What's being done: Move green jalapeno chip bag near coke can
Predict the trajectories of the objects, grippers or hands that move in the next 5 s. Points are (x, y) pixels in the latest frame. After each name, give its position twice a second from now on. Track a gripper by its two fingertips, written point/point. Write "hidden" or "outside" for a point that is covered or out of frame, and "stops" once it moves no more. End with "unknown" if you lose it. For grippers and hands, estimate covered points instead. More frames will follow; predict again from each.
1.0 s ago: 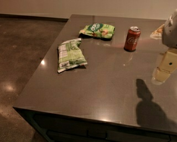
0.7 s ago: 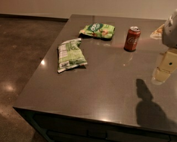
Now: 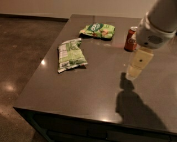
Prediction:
green jalapeno chip bag: (71, 55) (71, 55) (71, 55) (71, 55) (71, 55) (71, 54) (74, 52) (83, 46) (92, 41) (100, 42) (106, 45)
robot gripper with beige fingers: (129, 78)/(132, 37) (102, 75)/(109, 38) (78, 73)/(88, 39) (69, 72)/(78, 41) (65, 70)/(73, 44) (67, 65)/(72, 51) (71, 61)/(73, 55) (81, 54)/(82, 50) (89, 49)/(90, 45) (98, 49)/(99, 45) (106, 51)/(105, 47)

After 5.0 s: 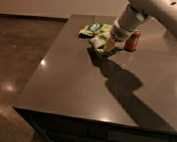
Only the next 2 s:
green jalapeno chip bag: (106, 45) (108, 48) (110, 51) (115, 51) (120, 52)
robot gripper with beige fingers: (106, 51)/(105, 47) (111, 54)/(110, 50) (115, 56)/(114, 52) (121, 57)/(119, 51) (126, 59)/(123, 48)

